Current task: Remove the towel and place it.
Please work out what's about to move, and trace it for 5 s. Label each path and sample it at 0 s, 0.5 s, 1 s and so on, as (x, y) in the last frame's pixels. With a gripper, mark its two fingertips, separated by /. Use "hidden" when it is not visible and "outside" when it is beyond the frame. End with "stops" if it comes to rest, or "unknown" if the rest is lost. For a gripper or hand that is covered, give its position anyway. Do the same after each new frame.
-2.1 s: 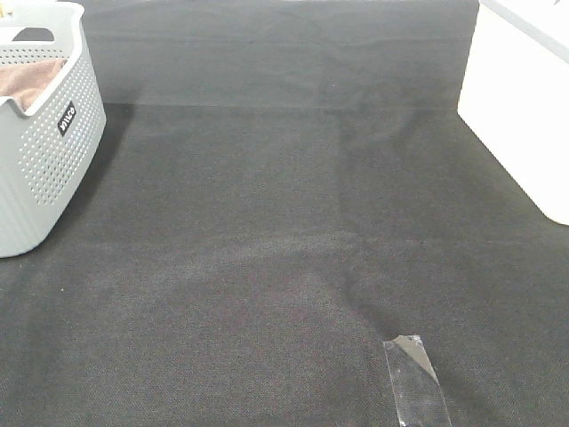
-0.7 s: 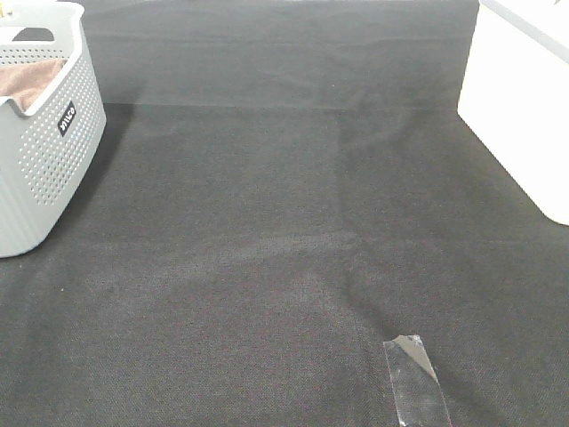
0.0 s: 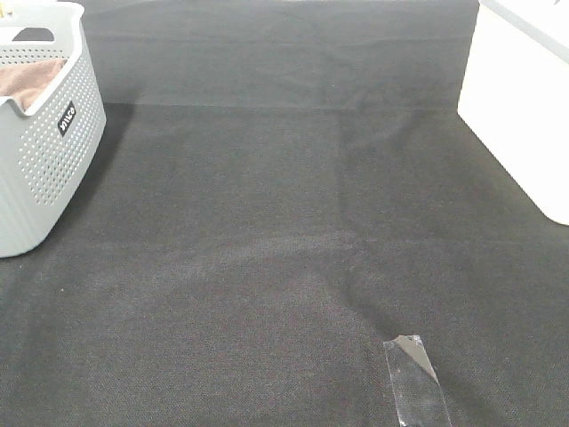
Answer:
brown towel: (28, 82) (28, 82) (28, 82) (28, 82) (28, 82) (28, 82) (28, 82) (31, 69) (51, 54) (168, 60) (176, 75)
right gripper: outside outside outside outside outside outside outside outside outside (469, 135)/(516, 94) (340, 121)/(369, 85)

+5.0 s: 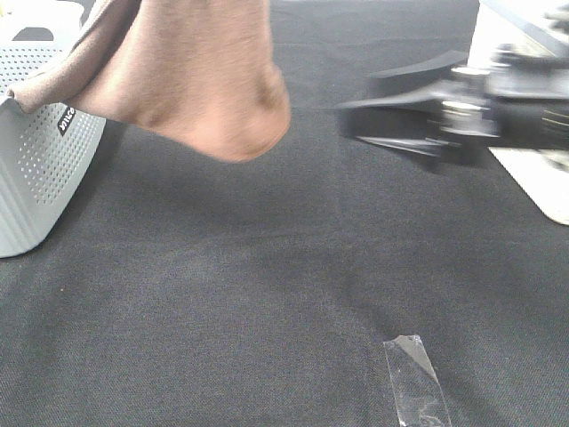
brown towel: (176, 75) (175, 78) (174, 82) (180, 92) (181, 67) (147, 56) (202, 63) (297, 74) (276, 76) (278, 68) (284, 61)
right gripper: (340, 121)/(369, 85) (280, 128)/(314, 86) (220, 135)/(260, 87) (227, 133)/(240, 118) (278, 63)/(282, 54) outside outside outside outside outside outside

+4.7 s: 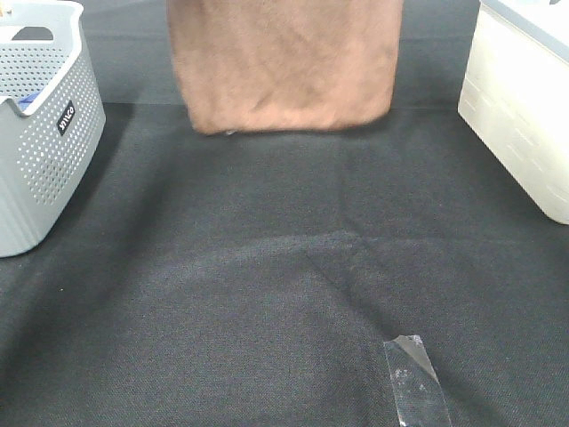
brown towel: (285, 63) (284, 61) (285, 63) (285, 63) (294, 64) (285, 96) (276, 146) (276, 272) (276, 290) (276, 307) (276, 307)

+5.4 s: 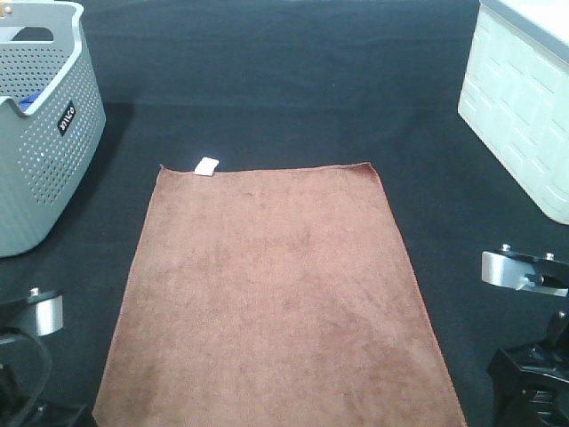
brown towel: (276, 307) (276, 307) (276, 307) (276, 307) (276, 307) (276, 307) (276, 307) (276, 307) (276, 306) (278, 290) (283, 271)
left gripper: outside (21, 310)/(107, 313) (70, 205)/(139, 213) (87, 190)/(147, 193) (106, 194)/(161, 197) (127, 191)/(178, 194) (148, 187)/(196, 189) (171, 192)/(208, 195) (180, 193)/(184, 194) (183, 144)/(189, 145) (192, 95)/(198, 95)
right gripper: outside (434, 243)/(503, 231) (397, 178)/(454, 175) (403, 170)/(456, 170) (393, 178)/(444, 180) (376, 178)/(423, 183) (359, 177)/(399, 182) (347, 178)/(376, 177) (359, 175)/(364, 174) (364, 125)/(369, 124) (371, 85)/(376, 84)

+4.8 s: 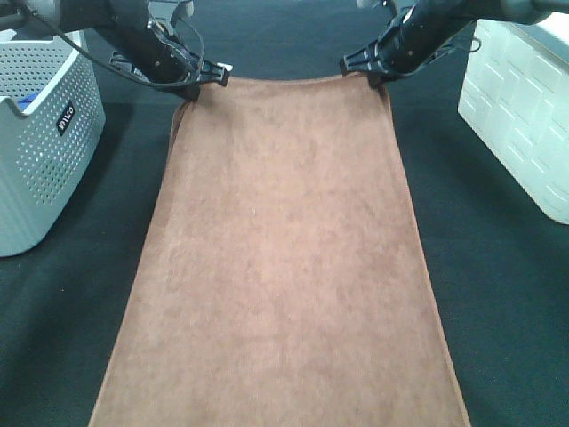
left gripper: (188, 98)/(194, 99) (198, 90)/(204, 90) (209, 98)/(214, 97) (211, 113)/(216, 111) (211, 121)/(216, 119) (197, 123)/(202, 123) (191, 128)/(197, 127) (184, 129)/(199, 128) (114, 50)/(177, 58) outside outside
right gripper: (372, 86)/(377, 85) (370, 82)/(375, 82) (366, 92)/(371, 92) (375, 103)/(380, 103) (374, 108)/(380, 108) (368, 108)/(374, 108) (369, 110)/(377, 110) (357, 117)/(375, 115) (389, 42)/(442, 36) outside outside

